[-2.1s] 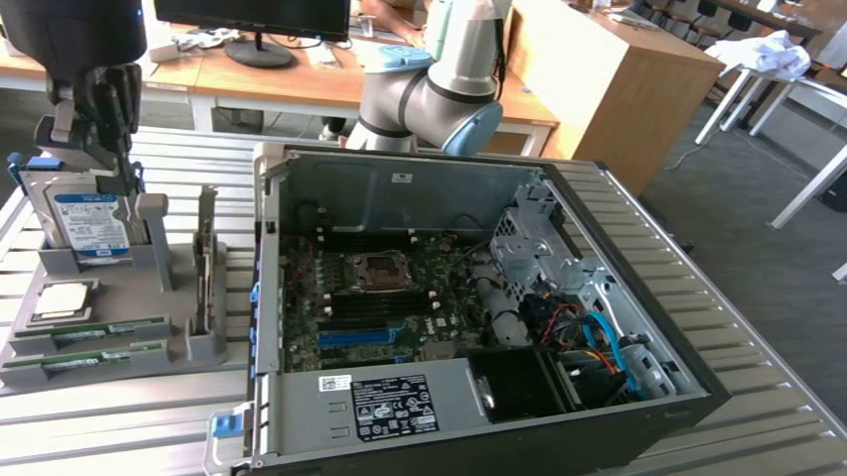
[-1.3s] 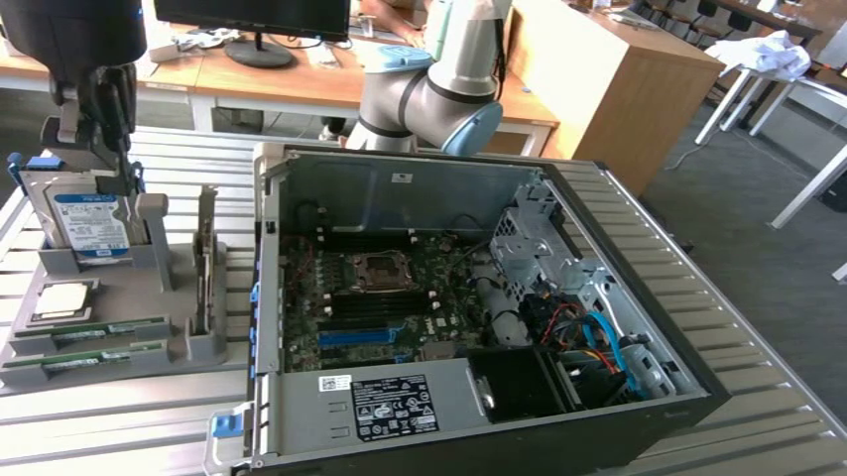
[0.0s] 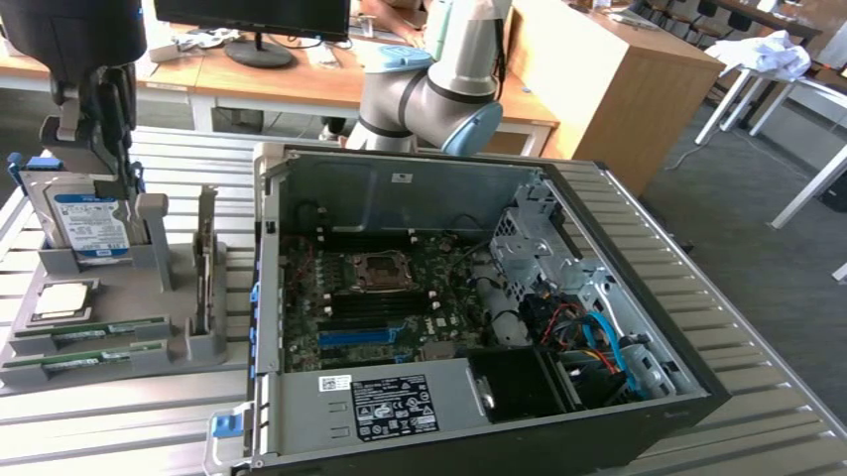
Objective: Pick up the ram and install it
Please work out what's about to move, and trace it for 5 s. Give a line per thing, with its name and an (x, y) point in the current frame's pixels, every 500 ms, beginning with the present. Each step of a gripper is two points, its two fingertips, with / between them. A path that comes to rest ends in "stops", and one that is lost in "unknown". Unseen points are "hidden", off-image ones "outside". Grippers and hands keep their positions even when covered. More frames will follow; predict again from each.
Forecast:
gripper: (120, 189)/(117, 195) (122, 182)/(114, 201) (122, 182)/(114, 201) (120, 183)/(112, 202) (117, 185)/(109, 204) (115, 189)/(107, 208) (114, 191)/(106, 211) (113, 194)/(105, 213) stops

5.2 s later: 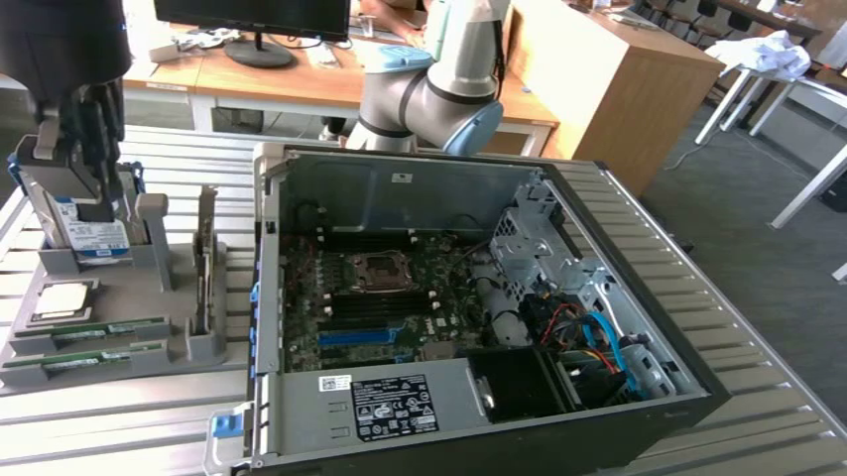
gripper: (109, 199)/(101, 219) (108, 200)/(99, 221) (107, 202)/(98, 222) (106, 203)/(97, 223) (105, 204)/(96, 225) (103, 205)/(94, 226) (101, 206)/(92, 227) (98, 207)/(88, 228) (95, 207)/(86, 228) stops

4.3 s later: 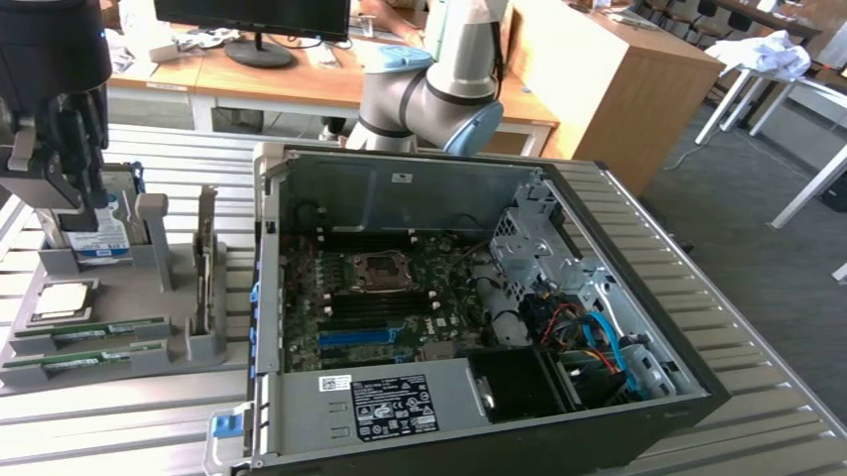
gripper: (94, 208)/(84, 228) (91, 208)/(82, 229) (89, 209)/(79, 230) (86, 210)/(77, 231) (84, 210)/(74, 231) (81, 211)/(71, 232) (79, 211)/(69, 232) (77, 212)/(67, 233) (75, 212)/(65, 233) stops

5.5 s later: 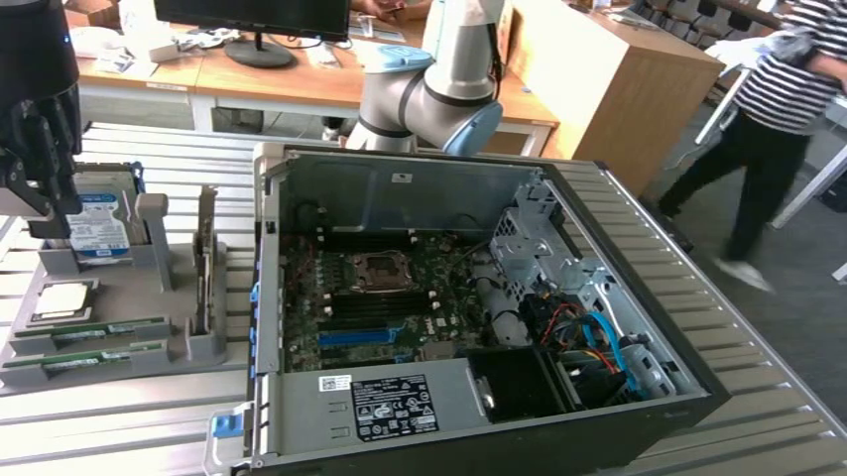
gripper: (68, 214)/(57, 235) (65, 214)/(54, 236) (62, 215)/(51, 237) (60, 216)/(48, 238) (57, 217)/(46, 239) (54, 219)/(43, 241) (51, 220)/(39, 242) (48, 222)/(36, 244) (46, 224)/(33, 247) (47, 227)/(35, 250) (50, 229)/(38, 252)

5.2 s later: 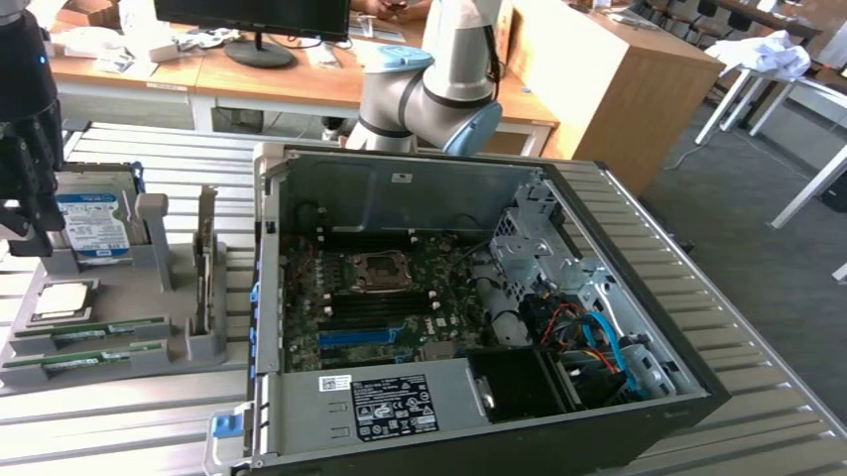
gripper: (50, 230)/(38, 253) (52, 233)/(40, 256) (53, 236)/(42, 258) (55, 238)/(44, 261) (58, 241)/(46, 263) (59, 243)/(48, 266) (60, 245)/(49, 268) (61, 247)/(50, 270) (62, 249)/(51, 271) stops

